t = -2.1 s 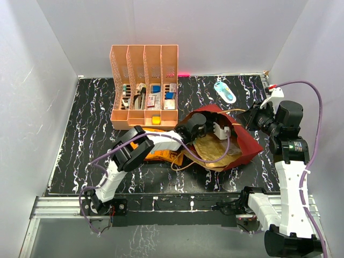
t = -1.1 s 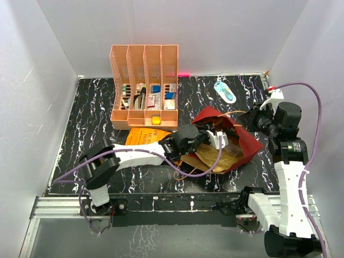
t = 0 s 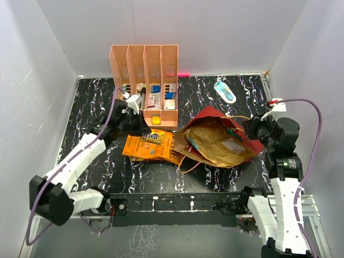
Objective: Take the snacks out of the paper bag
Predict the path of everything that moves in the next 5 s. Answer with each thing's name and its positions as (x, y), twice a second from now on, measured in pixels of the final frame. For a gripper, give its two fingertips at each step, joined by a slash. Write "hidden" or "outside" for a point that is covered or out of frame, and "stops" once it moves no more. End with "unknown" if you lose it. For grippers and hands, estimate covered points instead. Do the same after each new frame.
yellow M&M's packet: (151, 138) (153, 144) (152, 146) (152, 146) hidden (152, 146) (152, 146) (152, 146) hidden hidden (152, 146)
large gold snack pouch: (219, 144) (219, 144) (219, 144) (219, 144) (219, 144) (219, 144) (220, 144) (221, 143) (216, 140) (198, 133) (181, 127)
teal snack packet: (230, 138) (230, 138) (230, 138) (230, 138) (230, 138) (230, 138) (230, 138) (230, 140) (231, 147) stops
robot's left gripper: (151, 130)/(151, 130) (150, 138)/(150, 138) (139, 140)/(146, 138) (162, 132)/(171, 140) (194, 147)/(194, 151) (199, 143)/(196, 150) (205, 143)/(202, 149) (206, 144)/(206, 144) (204, 135)/(204, 135) (189, 135)/(189, 135) (150, 122)/(150, 122)

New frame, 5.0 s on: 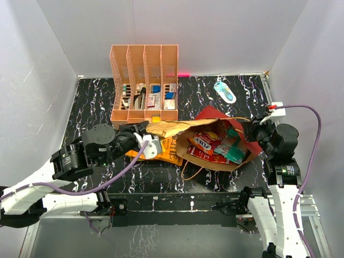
large gold snack pouch: (180, 127) (158, 125) (139, 125) (140, 131) (144, 139) (143, 141) (140, 142) stops
robot's left gripper: (148, 121)/(148, 121) (130, 125)/(130, 125) (122, 122)/(122, 122) (128, 133)/(128, 133) (134, 145)/(134, 145) (139, 150)/(138, 155) (140, 148)/(137, 167) (152, 135)/(156, 157) (193, 154)/(195, 167) (209, 157)/(211, 166) (218, 151)/(225, 158)
robot's right gripper: (243, 121)/(243, 121) (242, 121)/(243, 121) (241, 121)/(242, 121) (241, 121)/(242, 121) (241, 121)/(242, 121) (242, 121)/(242, 121) (242, 121)/(242, 121) (241, 121)/(242, 121) (234, 123)/(235, 123) (230, 131)/(230, 131) (230, 131)/(231, 131)

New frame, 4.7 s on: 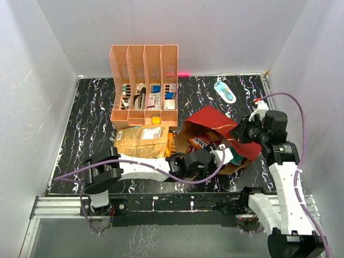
teal snack packet: (230, 151) (229, 152) (228, 153) (228, 154) (228, 154) (224, 155) (218, 157) (198, 158) (165, 145) (152, 131) (153, 130)
robot's left gripper: (214, 152)/(219, 162) (215, 154)/(221, 159) (215, 154)/(221, 154) (214, 154)/(220, 150) (216, 153)/(224, 149) (220, 149)/(220, 149) (213, 150)/(213, 150) (190, 158)/(190, 158) (161, 146)/(161, 146) (141, 130)/(141, 130) (142, 122)/(142, 122)
robot's right gripper: (230, 131)/(230, 131) (230, 130)/(231, 130) (229, 128)/(229, 128) (230, 124)/(230, 124) (231, 126)/(231, 126) (232, 127)/(232, 127) (234, 125)/(235, 125) (241, 123)/(242, 123) stops

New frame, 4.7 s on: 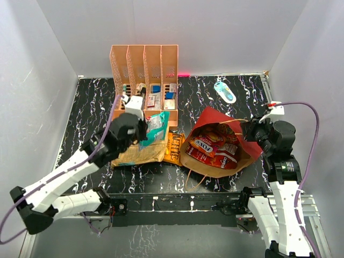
teal snack packet: (154, 129) (152, 132) (151, 134) (154, 135) (156, 144) stops
robot's left gripper: (147, 124)/(147, 124) (146, 126)/(146, 126) (146, 129)/(146, 129) (149, 128)/(149, 128) (147, 138)/(147, 138) (144, 138)/(145, 138) (146, 137)/(147, 136) (138, 126)/(146, 126) (194, 170)/(197, 183) (209, 158)/(208, 165) (209, 151)/(207, 163)

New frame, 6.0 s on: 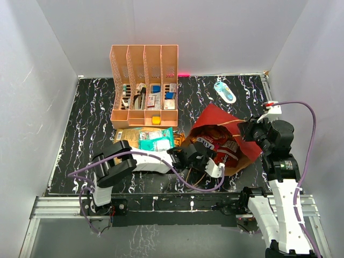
colourful Fox's candy packet: (209, 141) (210, 140) (210, 140) (210, 140) (211, 140) (213, 140) (207, 147) hidden hidden (135, 140) (135, 141)
robot's left gripper: (209, 150)/(207, 158) (212, 148)/(209, 157) (212, 147)/(209, 156) (211, 143)/(209, 151) (214, 139)/(214, 139) (207, 141)/(207, 141) (174, 143)/(174, 143) (132, 126)/(132, 126) (135, 129)/(135, 129) (137, 135)/(137, 135) (144, 135)/(148, 137)

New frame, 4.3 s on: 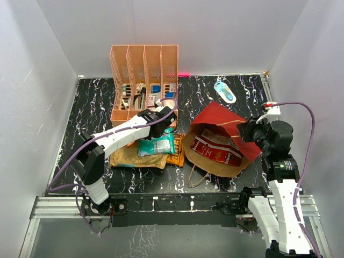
red Doritos packet: (217, 148) (217, 148) (217, 148) (217, 148) (217, 148) (217, 148) (219, 148) (222, 146) (221, 148) (210, 146) (198, 144)
robot's left gripper: (136, 132)/(136, 132) (143, 134)/(145, 135) (147, 131)/(156, 135) (184, 142)/(190, 155) (215, 160)/(215, 169) (219, 158)/(219, 164) (223, 151)/(223, 159) (230, 137)/(231, 144) (229, 141)/(229, 150) (227, 148)/(227, 148) (219, 153)/(219, 153)

